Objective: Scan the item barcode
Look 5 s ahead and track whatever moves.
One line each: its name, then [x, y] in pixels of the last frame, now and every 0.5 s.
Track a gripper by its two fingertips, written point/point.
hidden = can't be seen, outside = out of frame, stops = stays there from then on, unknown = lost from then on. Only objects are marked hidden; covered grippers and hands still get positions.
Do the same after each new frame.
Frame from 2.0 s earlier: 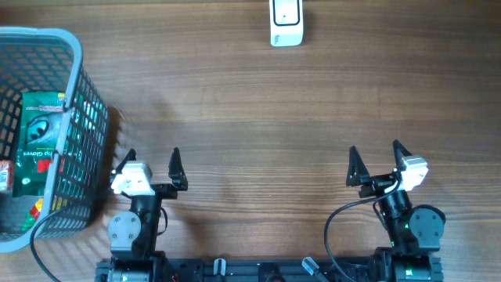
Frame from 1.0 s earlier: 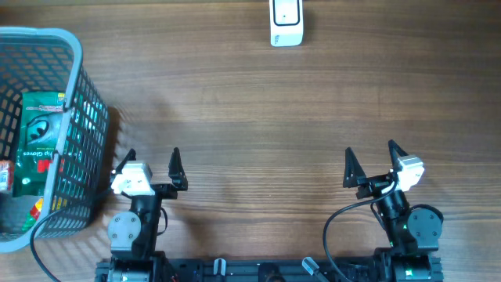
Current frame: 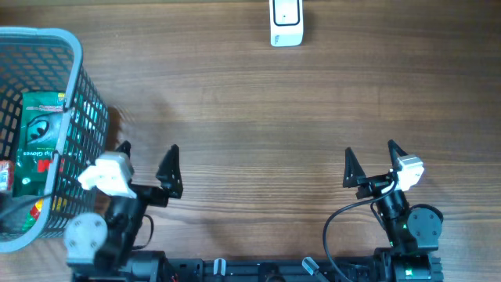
green 3M gloves packet: [39, 143] [39, 143] hidden [39, 143] [39, 143] [35, 133] [30, 122] [32, 100] [70, 89] [156, 107] [243, 124]
robot's left gripper: [130, 142]/[175, 146] [148, 149]/[186, 145] [42, 107]/[85, 70] outside outside/[8, 144] [44, 183]/[54, 153] [58, 153]/[58, 153] outside [108, 96]/[108, 96] [228, 135]/[228, 135] [260, 147]/[261, 147]

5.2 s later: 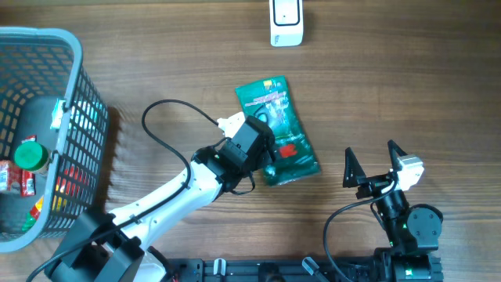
small jar with green lid: [33, 157] [33, 157] [33, 157] [33, 158] [34, 159] [36, 158] [37, 157] hidden [43, 110] [101, 115] [197, 124]
robot's left gripper: [246, 157]/[275, 145] [146, 100]/[186, 74] outside/[6, 99] [0, 178]/[18, 135] [18, 179]/[37, 142] [27, 174]/[43, 138] [42, 175]/[53, 148] [29, 168]/[38, 143] [7, 156]/[13, 123] [127, 109]/[145, 86] [207, 121]/[226, 104]

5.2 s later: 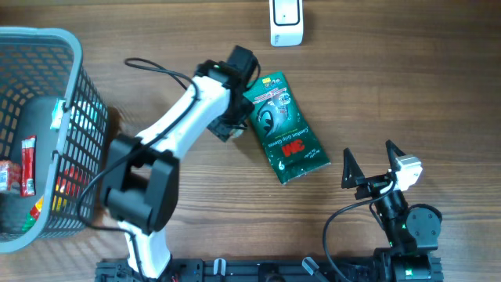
red sauce bottle with green cap: [53, 197] [53, 197] [53, 197] [53, 197] [53, 197] [53, 197] [53, 197] [60, 190] [57, 186] [42, 161] [90, 127]
robot's left gripper: [223, 133]/[240, 116] [227, 146]/[248, 120] [203, 118]/[234, 90] [66, 116]/[81, 66] [5, 169]/[8, 113] [18, 199]/[16, 152] [54, 208]/[50, 171] [81, 211]/[74, 176] [82, 207]/[79, 187] [32, 183]/[30, 158] [37, 135]/[35, 105]

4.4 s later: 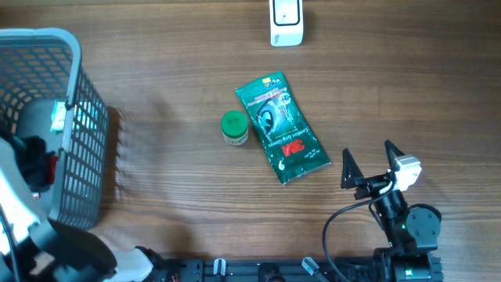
green 3M gloves packet: [282, 128] [282, 128] [282, 128] [282, 128] [287, 126] [295, 123] stops
small jar with green lid: [235, 128] [235, 128] [235, 128] [235, 128] [246, 126] [259, 132] stops
red sauce bottle with green cap: [33, 168] [80, 133] [128, 99] [172, 101] [207, 120] [219, 131] stops
robot's left gripper: [45, 189]/[43, 166] [26, 151]/[21, 121] [122, 109]/[140, 87] [174, 119]/[195, 108] [204, 140]/[223, 133] [207, 153]/[239, 146] [169, 86]/[215, 67] [3, 147]/[13, 90] [36, 150]/[35, 115] [62, 133]/[66, 101] [81, 137]/[84, 111]

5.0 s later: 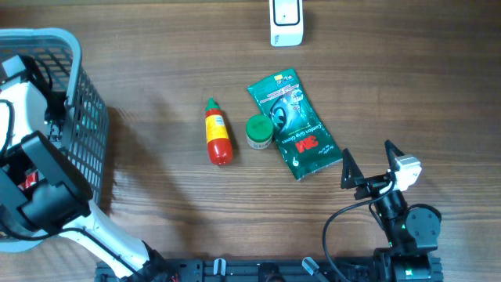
green 3M gloves packet: [295, 123] [295, 123] [295, 123] [295, 123] [295, 123] [295, 123] [296, 123] [299, 121] [307, 117] [312, 115] [312, 115]
small jar with green lid: [259, 132] [259, 132] [259, 132] [259, 132] [259, 132] [259, 132] [260, 131] [264, 130] [271, 127] stops
light teal wipes pack: [73, 118] [68, 122] [52, 127] [48, 120] [144, 122] [215, 136] [237, 147] [240, 149] [246, 150] stops
robot's left gripper: [81, 137]/[84, 111] [83, 122]/[83, 121] [51, 136]/[51, 135] [22, 135]/[22, 134] [164, 121]/[165, 120] [230, 143]/[231, 142] [239, 149]/[240, 149] [241, 156]/[242, 156] [227, 162]/[258, 152] [221, 135]/[259, 122] [177, 103]/[221, 84]

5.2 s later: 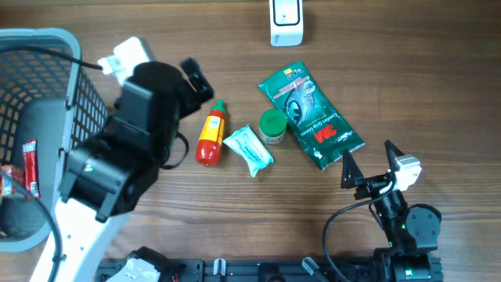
robot's left gripper: [150, 87]/[194, 64] [85, 82]/[125, 46] [22, 139]/[46, 90] [7, 177]/[24, 127] [3, 191]/[16, 143] [13, 184]/[26, 142] [2, 185]/[11, 142] [12, 187]/[22, 148] [7, 194]/[16, 155] [10, 199]/[12, 162] [7, 195]/[7, 158]

